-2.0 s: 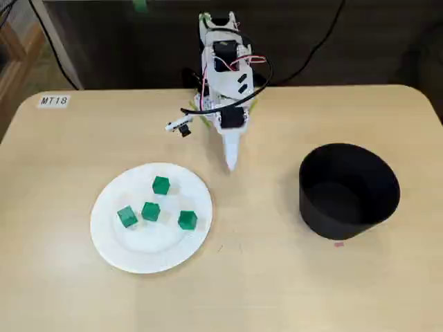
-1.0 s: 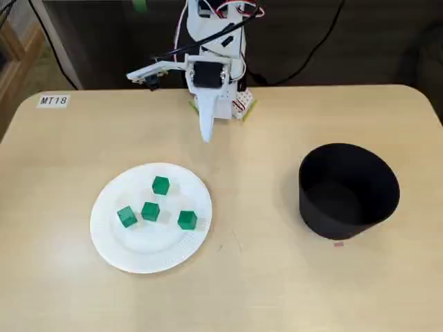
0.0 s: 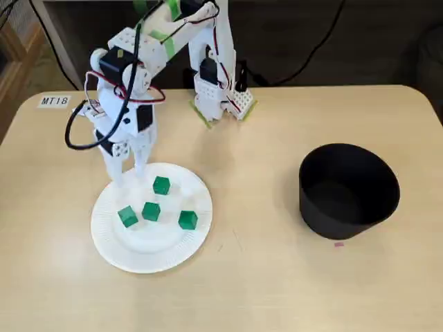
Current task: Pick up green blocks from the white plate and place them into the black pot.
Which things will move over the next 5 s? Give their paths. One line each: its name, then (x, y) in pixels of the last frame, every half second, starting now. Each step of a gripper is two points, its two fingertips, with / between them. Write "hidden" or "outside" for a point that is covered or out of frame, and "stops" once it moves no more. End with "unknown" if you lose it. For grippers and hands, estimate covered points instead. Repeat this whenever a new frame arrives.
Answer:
green block: (127, 216) (127, 216) (127, 216) (125, 216) (149, 221) (216, 208) (313, 184) (351, 186) (349, 207) (347, 223) (347, 223)
gripper: (136, 176)/(123, 182) (142, 197)/(115, 211) (137, 211)/(111, 224) (130, 217)/(120, 221) (114, 224)/(102, 229) (302, 178)/(309, 184) (357, 171)/(366, 173) (347, 174)/(380, 183) (262, 164)/(262, 164) (200, 175)/(200, 175) (188, 195)/(182, 215)

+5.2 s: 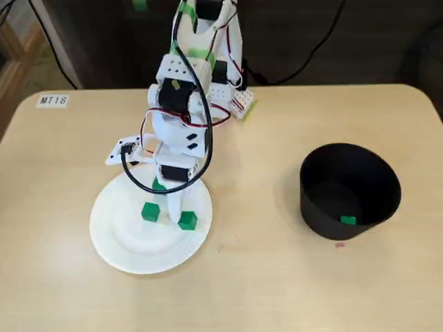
green block: (347, 223) (347, 223) (347, 223) (347, 223) (347, 223) (347, 223) (344, 222) (338, 222) stops
green block: (188, 220) (188, 220) (187, 223) (186, 224) (262, 203) (350, 178) (350, 182) (332, 190) (320, 191) stops
gripper: (186, 195)/(177, 221) (190, 208)/(183, 234) (186, 219)/(178, 246) (183, 222)/(180, 232) (176, 222)/(173, 230) (348, 185)/(357, 186) (353, 185)/(362, 186) (338, 178)/(349, 179) (231, 192)/(231, 192) (182, 170)/(182, 170) (167, 173)/(167, 173)

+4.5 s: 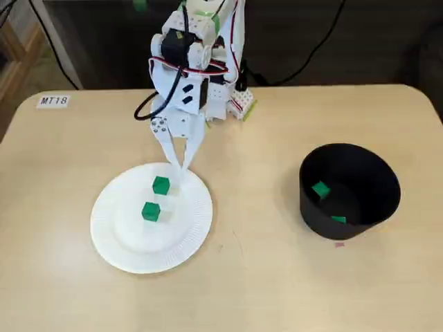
green block: (161, 185) (161, 185) (161, 185) (161, 185) (161, 185) (161, 185) (161, 185) (161, 183) (165, 175) (168, 167) (164, 169)
gripper: (182, 170)/(182, 170) (167, 173)/(167, 173) (156, 179)/(156, 179) (157, 180)/(153, 179) (143, 190)/(143, 190) (152, 200)/(140, 216) (154, 206)/(141, 225) (157, 195)/(147, 214) (157, 185)/(148, 204) (160, 189)/(156, 197) (164, 192)/(164, 192)

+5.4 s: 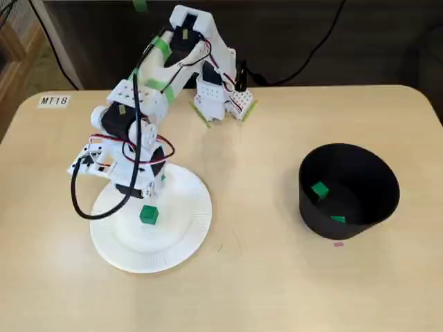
green block: (150, 215) (150, 215) (152, 211) (158, 203) (159, 203) (161, 202) (167, 208) (262, 198) (345, 188) (353, 202) (357, 205)
gripper: (159, 193)/(159, 193) (158, 184)/(141, 217) (158, 185)/(143, 217) (159, 191)/(154, 200) (163, 184)/(149, 215) (167, 185)/(160, 201) (162, 196)/(157, 206) (291, 179)/(294, 182) (347, 189)/(355, 191) (342, 179)/(372, 188) (225, 192)/(225, 192)

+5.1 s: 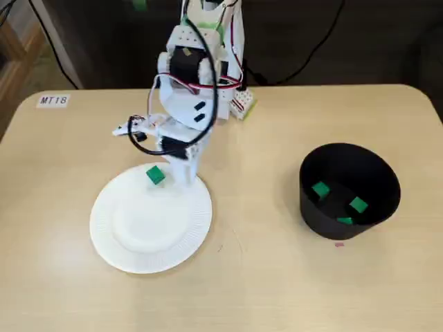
green block: (156, 176) (156, 176) (156, 176) (156, 176) (156, 176) (156, 191) (175, 203) (270, 185) (347, 170) (326, 191) (321, 205)
gripper: (192, 188)/(192, 188) (163, 163)/(163, 163) (165, 154)/(149, 168) (167, 153)/(141, 177) (165, 163)/(146, 182) (160, 177)/(153, 183) (174, 211)/(166, 213) (349, 175)/(353, 173) (353, 174)/(359, 173) (348, 170)/(374, 166) (324, 165)/(324, 164)

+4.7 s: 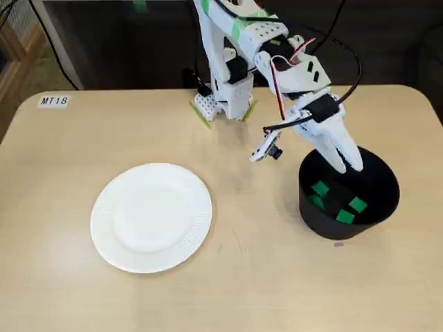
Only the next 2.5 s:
green block: (316, 201) (324, 207) stops
gripper: (350, 170)/(366, 167) (272, 156)/(272, 156) (231, 140)/(231, 140) (232, 158)/(232, 158) (231, 165)/(231, 165) (231, 166)/(231, 166)

